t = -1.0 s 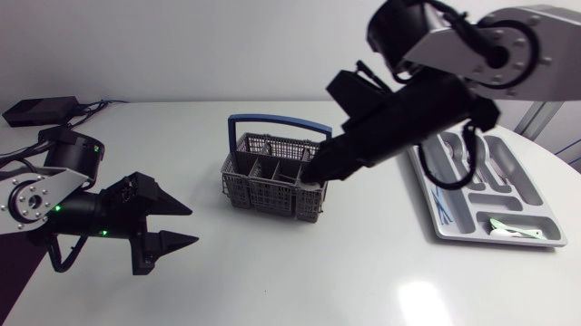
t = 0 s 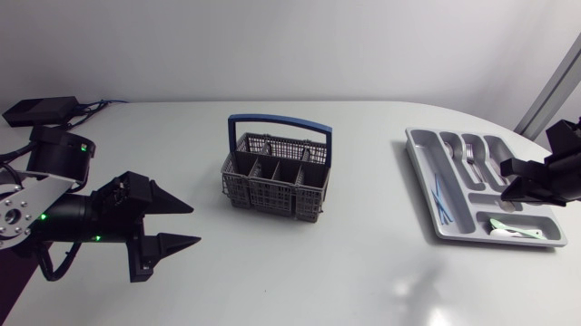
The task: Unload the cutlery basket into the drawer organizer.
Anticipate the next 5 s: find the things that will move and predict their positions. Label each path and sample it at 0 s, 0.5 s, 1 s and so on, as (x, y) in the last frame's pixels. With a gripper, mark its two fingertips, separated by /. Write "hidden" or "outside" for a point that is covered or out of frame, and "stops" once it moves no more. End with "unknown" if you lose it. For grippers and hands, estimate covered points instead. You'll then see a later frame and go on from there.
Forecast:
small metal spoon: (510, 205) (532, 232) (519, 231) (513, 226) stops
robot's left gripper: (194, 210)/(201, 242) (194, 210)/(200, 242) (196, 212)/(202, 244) (193, 214)/(200, 246) (195, 188)/(210, 210) (200, 164)/(218, 177) (212, 168)/(230, 181) (213, 169)/(230, 184) (210, 168)/(228, 182) stops
robot's right gripper: (500, 200)/(500, 200) (519, 227)/(519, 227) (506, 226)/(506, 226) (489, 198)/(526, 217) (430, 170)/(468, 181) (358, 182)/(391, 181) (332, 182)/(354, 179) (328, 172)/(348, 169) (325, 171)/(346, 168) (325, 174)/(350, 170) (328, 176)/(358, 171)

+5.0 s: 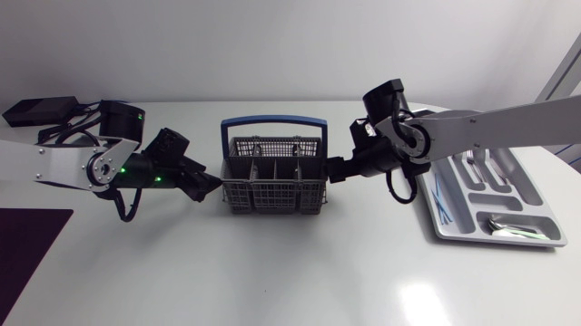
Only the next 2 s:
robot's left gripper: (207, 167)/(225, 182) (181, 153)/(202, 168) (139, 133)/(167, 150) (121, 142)/(152, 160) (80, 157)/(129, 172)
robot's right gripper: (328, 176)/(358, 171) (348, 170)/(383, 165) (390, 160)/(431, 155) (428, 166)/(475, 159) (462, 176)/(517, 170)

